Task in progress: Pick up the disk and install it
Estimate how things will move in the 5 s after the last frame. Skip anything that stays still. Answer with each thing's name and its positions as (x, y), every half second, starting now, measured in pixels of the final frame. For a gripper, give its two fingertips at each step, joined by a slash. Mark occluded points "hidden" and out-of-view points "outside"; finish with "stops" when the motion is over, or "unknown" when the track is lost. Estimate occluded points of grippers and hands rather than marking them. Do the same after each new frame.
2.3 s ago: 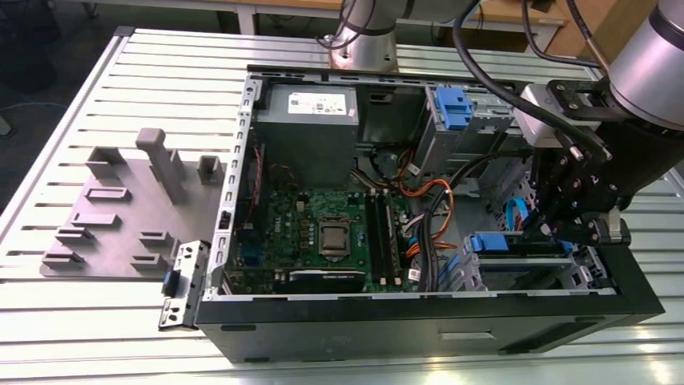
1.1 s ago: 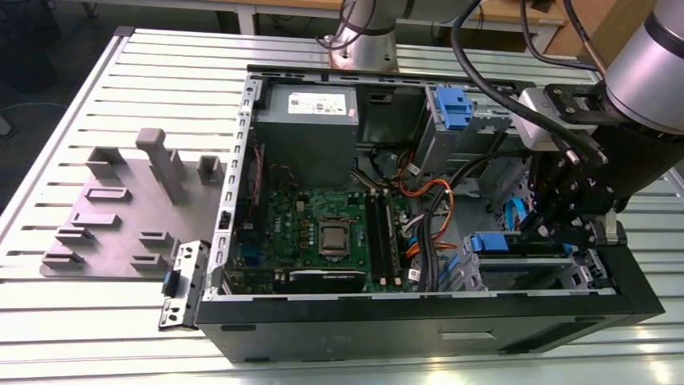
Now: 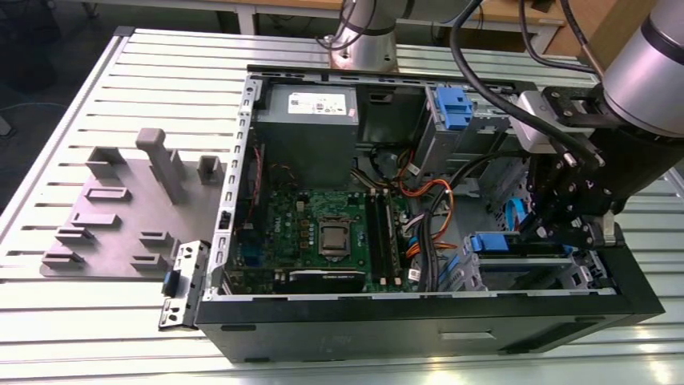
red and black power cable: (519, 221) (519, 221) (519, 221) (519, 221) (522, 220) (525, 217) (528, 215) stops
gripper: (532, 233)/(535, 238) (532, 233)/(535, 238) (531, 231)/(536, 241) (530, 228)/(537, 244) (533, 225)/(540, 241) (538, 219)/(545, 235) (542, 219)/(550, 235) (548, 218)/(556, 234) stops

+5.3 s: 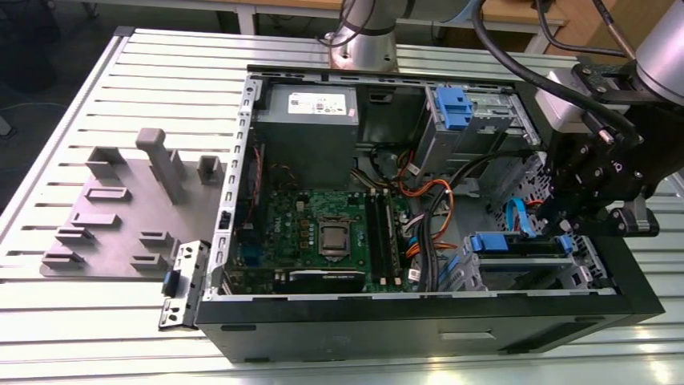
gripper: (549, 216)/(556, 232) (549, 216)/(556, 232) (547, 212)/(554, 228) (544, 205)/(552, 220) (549, 205)/(556, 220) (557, 206)/(565, 221) (560, 208)/(568, 223) (558, 209)/(566, 223) (558, 209)/(566, 223) (558, 209)/(566, 223) (561, 214)/(563, 218)

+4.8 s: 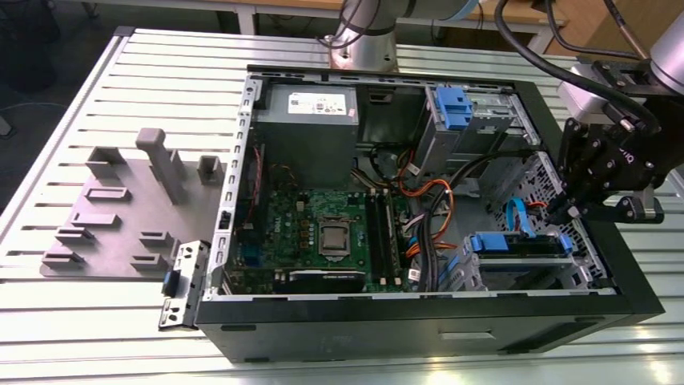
gripper: (560, 212)/(564, 221) (561, 214)/(563, 218) (559, 214)/(562, 218) (551, 214)/(554, 218) (551, 215)/(554, 220) (554, 219)/(556, 224) (554, 223)/(557, 228) (553, 225)/(556, 230) (555, 229)/(557, 234) stops

